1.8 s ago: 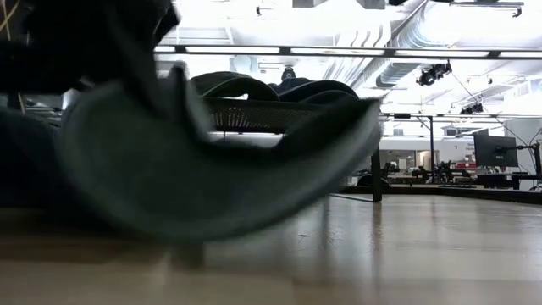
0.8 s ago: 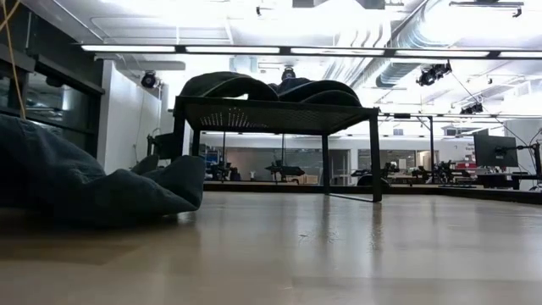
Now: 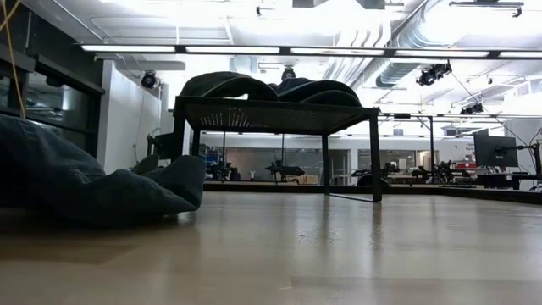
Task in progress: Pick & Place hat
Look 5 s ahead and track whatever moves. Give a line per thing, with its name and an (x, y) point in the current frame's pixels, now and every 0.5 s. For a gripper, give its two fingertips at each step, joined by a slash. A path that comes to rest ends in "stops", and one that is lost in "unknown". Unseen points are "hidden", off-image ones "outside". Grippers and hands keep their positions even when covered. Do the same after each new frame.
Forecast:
green baseball cap: hidden hidden hidden hidden hidden hidden hidden hidden hidden (417, 14) (499, 24)

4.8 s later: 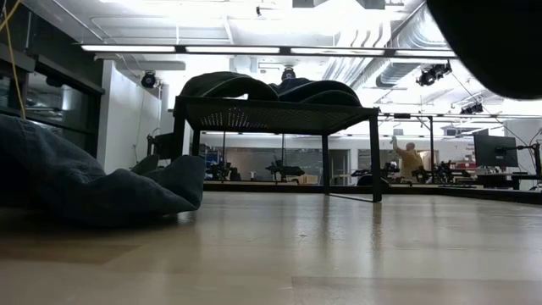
green baseball cap: (495, 30) (504, 16) (512, 2) (462, 30) (438, 24) (428, 24) (394, 19) (331, 12) (270, 4) (235, 4) (235, 11)

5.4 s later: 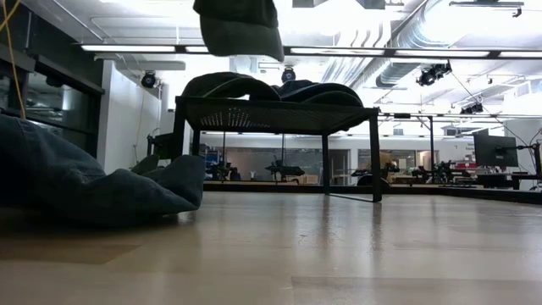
green baseball cap: (238, 15) (254, 10) (265, 8) (277, 5) (284, 3) hidden (215, 4) (220, 17) (223, 29) (225, 40) (224, 50)
robot's left gripper: outside outside outside outside outside outside outside outside outside outside (235, 7)/(235, 7)

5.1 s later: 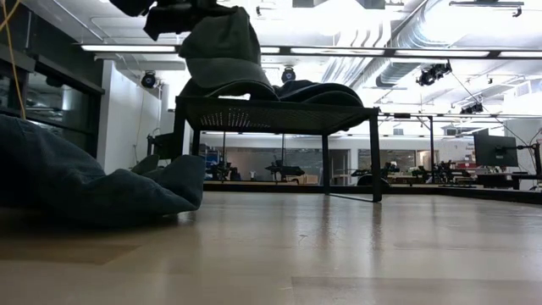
green baseball cap: (224, 53) (224, 58) (224, 64) (223, 67) (221, 70) (220, 71) (219, 73) (218, 75) (218, 74) stops
robot's left gripper: (235, 10)/(235, 10) (237, 22)/(237, 21) (239, 32)/(239, 32) (241, 44)/(240, 33) (241, 53)/(242, 38) (241, 54)/(242, 42) (236, 67)/(237, 50) (230, 69)/(235, 56) (233, 61)/(237, 48) (233, 63)/(240, 55) (236, 43)/(244, 36)

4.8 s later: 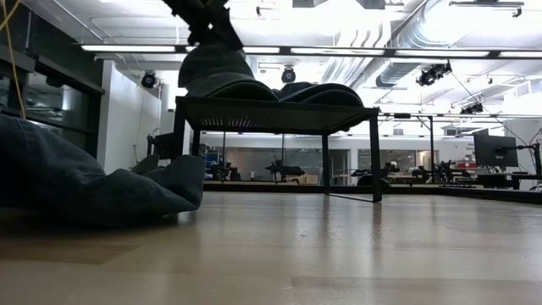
dark blue baseball cap: (80, 176) (80, 176) (80, 176) (80, 176) (80, 176) (80, 176) (80, 176) (80, 176) (76, 178) (82, 163) (159, 74)
robot's left gripper: (233, 53)/(242, 46) (235, 42)/(245, 35) (246, 29)/(257, 21) (243, 18)/(252, 3) outside outside (12, 62)/outside (41, 131)/outside (37, 155)/outside outside outside
robot's right gripper: outside outside/(367, 7) (362, 8)/(366, 15) (364, 8)/(367, 15) (364, 7)/(366, 14) outside/(365, 8) outside/(367, 2) outside outside outside outside

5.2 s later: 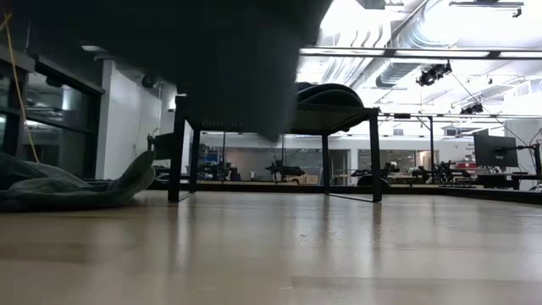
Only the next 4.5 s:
dark blue baseball cap: (191, 38) (271, 33) (341, 30) (372, 31) (396, 32) (392, 29) (388, 27) (375, 18) (346, 9) (326, 13)

